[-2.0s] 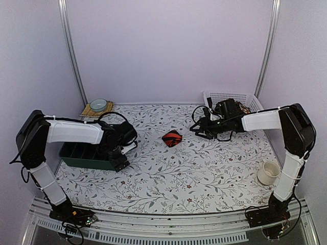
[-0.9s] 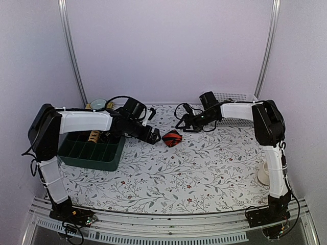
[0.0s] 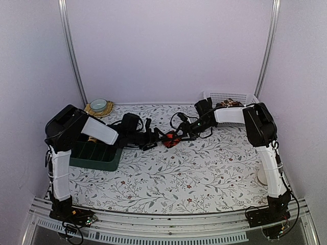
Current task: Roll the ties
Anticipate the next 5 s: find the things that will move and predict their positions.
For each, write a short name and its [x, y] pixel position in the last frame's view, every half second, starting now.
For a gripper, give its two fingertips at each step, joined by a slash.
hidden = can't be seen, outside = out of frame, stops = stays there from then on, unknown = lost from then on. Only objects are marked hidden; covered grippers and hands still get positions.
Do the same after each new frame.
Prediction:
red and black striped rolled tie: [171, 139] [170, 140] [169, 140] [169, 141] [168, 142] [167, 142] [165, 144] [162, 144] [161, 142] stops
robot's left gripper: [157, 144]/[167, 138] [160, 144]/[168, 137] [162, 145]/[168, 138] [162, 145]/[167, 138] [162, 145]/[166, 137] [162, 145]/[166, 137] [160, 146]/[165, 136] [151, 143]/[162, 137] [145, 132]/[157, 130] [145, 122]/[157, 133] [152, 136]/[159, 150]
robot's right gripper: [173, 137]/[179, 140] [170, 137]/[175, 141] [168, 139]/[172, 142] [168, 140]/[170, 143] [167, 140]/[169, 143] [167, 141]/[169, 145] [165, 141]/[167, 145] [164, 141]/[166, 146] [163, 140]/[165, 145] stops

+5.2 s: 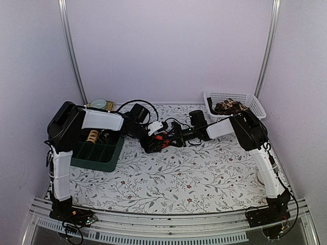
red and black striped rolled tie: [161, 141] [161, 141] [162, 141] [162, 141] [162, 141] [160, 142] [155, 142] [162, 142] [169, 143] [176, 143] [180, 138]
green divided organizer box: [90, 149] [90, 149] [90, 149] [90, 149] [90, 149] [90, 149] [90, 149] [90, 149] [90, 149] [114, 150] [125, 148]
tan patterned rolled tie: [93, 136] [93, 136] [93, 136] [93, 136] [93, 136] [93, 136] [93, 136] [93, 136] [93, 136] [115, 137] [127, 136]
robot's left gripper: [154, 137]/[160, 151] [155, 137]/[162, 150] [159, 140]/[163, 147] [160, 141]/[163, 146] [160, 141]/[163, 147] [157, 141]/[163, 151] [146, 123]/[159, 130] [114, 137]/[131, 140] [119, 141]/[135, 142] [147, 143]/[163, 142] [166, 139]/[182, 137]
robot's right gripper: [163, 139]/[165, 144] [163, 138]/[166, 144] [163, 137]/[166, 144] [161, 136]/[164, 144] [160, 138]/[162, 144] [158, 140]/[160, 144] [158, 140]/[159, 145] [166, 139]/[167, 144] [173, 140]/[174, 144] [181, 140]/[182, 145] [195, 127]/[196, 132]

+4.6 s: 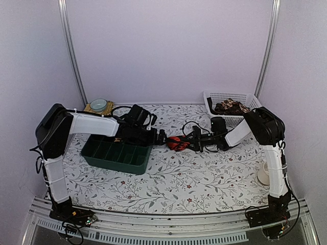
red and black striped rolled tie: [177, 143] [181, 137] [184, 130] [177, 124] [171, 125] [168, 129] [169, 132] [172, 135] [175, 136] [178, 137] [180, 136]
green divided organizer box: [118, 151] [126, 148] [134, 145] [135, 144] [135, 144] [135, 145] [140, 147] [146, 149] [150, 149] [156, 150] [158, 151]
tan patterned rolled tie: [119, 137] [128, 136] [137, 134] [138, 134] [138, 134] [138, 135] [142, 136] [146, 138] [150, 139] [153, 139] [155, 139]
dark maroon rolled tie: hidden hidden [128, 131] [128, 131] [128, 131] [128, 131] [131, 134] [135, 137] [138, 138] [141, 138] [143, 138]
black and white rolled tie: hidden hidden [151, 133] [151, 133] [151, 133] [151, 133] [155, 134] [159, 135] [162, 135] [166, 135] [168, 135]
robot's left gripper: [152, 143]/[168, 142] [168, 137]/[184, 134] [156, 109]/[172, 106] [95, 118]/[112, 113] [93, 128]/[108, 123] [101, 135]/[109, 132] [112, 144]/[119, 141] [114, 152]/[121, 149] [118, 155]/[126, 152] [123, 156]/[131, 153] [124, 155]/[132, 153]
robot's right gripper: [181, 140]/[182, 145] [196, 123]/[197, 129] [189, 125]/[191, 130] [178, 117]/[180, 122] [170, 124]/[173, 129] [167, 125]/[171, 129] [167, 129]/[172, 133] [169, 131]/[175, 134] [171, 132]/[178, 135] [172, 136]/[181, 138] [171, 131]/[182, 132]

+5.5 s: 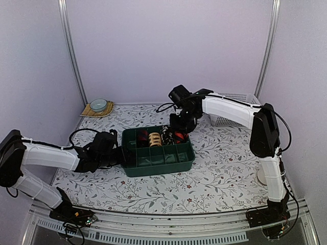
robot's right gripper: [170, 131]/[180, 131] [172, 137]/[179, 135] [173, 138]/[180, 136] [173, 136]/[181, 134] [176, 133]/[184, 131] [175, 135]/[185, 133] [178, 117]/[184, 116] [175, 124]/[182, 122] [178, 133]/[183, 130] [177, 139]/[184, 135] [179, 140]/[186, 135]

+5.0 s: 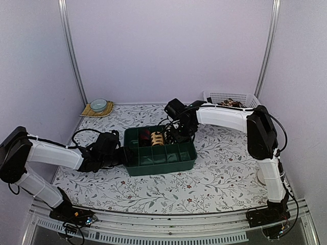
red and black striped rolled tie: hidden hidden [182, 136] [186, 134] [186, 131] stops
green divided organizer box: [160, 150] [160, 150] [160, 150] [164, 149] stops
woven bamboo tray: [97, 109] [97, 109] [97, 109] [97, 109] [97, 109] [97, 109] [97, 109] [97, 109] [97, 109] [101, 105] [107, 110]
robot's left gripper: [124, 156]/[133, 153] [124, 156]/[134, 153] [123, 156]/[133, 154] [120, 158]/[135, 154] [101, 129]/[118, 123] [86, 123]/[105, 122] [76, 121]/[94, 120] [76, 125]/[94, 125] [76, 122]/[93, 122] [83, 124]/[98, 123] [66, 138]/[78, 134]
robot's right gripper: [180, 139]/[185, 136] [181, 136]/[182, 135] [181, 135]/[182, 135] [174, 132]/[188, 131] [192, 116]/[209, 115] [235, 119]/[252, 119] [243, 132]/[259, 132] [244, 127]/[260, 126] stops

